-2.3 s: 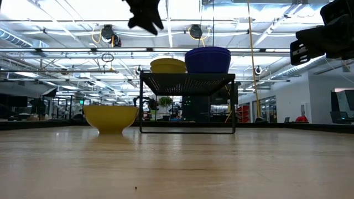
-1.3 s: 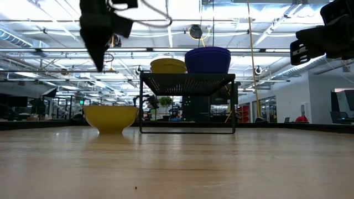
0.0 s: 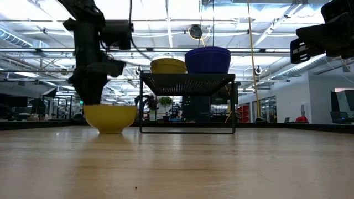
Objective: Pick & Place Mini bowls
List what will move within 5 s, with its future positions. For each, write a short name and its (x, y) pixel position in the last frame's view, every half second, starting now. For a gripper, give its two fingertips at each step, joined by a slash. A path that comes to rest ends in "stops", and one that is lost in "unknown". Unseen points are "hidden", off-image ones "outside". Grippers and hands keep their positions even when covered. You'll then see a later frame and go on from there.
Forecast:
small yellow bowl: (110, 119) (110, 119) (110, 119) (110, 119) (110, 119) (111, 119) (112, 118) (113, 91) (123, 59) (155, 24) (166, 43)
robot's left gripper: (95, 113)/(100, 112) (96, 116)/(101, 116) (96, 116)/(102, 116) (96, 116)/(103, 116) (96, 116)/(103, 116) (100, 115)/(101, 115) (101, 113)/(101, 113) (96, 90)/(97, 90) (114, 57)/(114, 57) (145, 17)/(145, 17) (158, 41)/(158, 41)

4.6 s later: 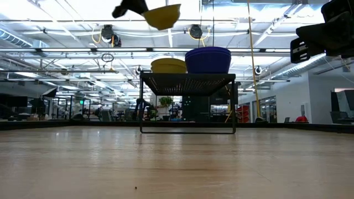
small yellow bowl: (162, 17) (166, 49) (168, 60) (168, 64) stops
robot's left gripper: (151, 18)/(151, 18) (156, 49)/(156, 49) (157, 64)/(157, 63) (157, 63)/(162, 60) (153, 39)/(159, 34) outside (92, 2)/outside (76, 4)/outside (83, 25)/(74, 19) (85, 36)/(75, 31) (87, 48)/(78, 44)
robot's right gripper: (298, 34)/(298, 34) (298, 34)/(298, 34) (298, 34)/(298, 34) (298, 34)/(298, 34) (298, 34)/(298, 34) (298, 34)/(298, 34) (298, 34)/(298, 34) (298, 34)/(298, 34) (298, 34)/(298, 34) (298, 34)/(298, 34) (297, 26)/(297, 26)

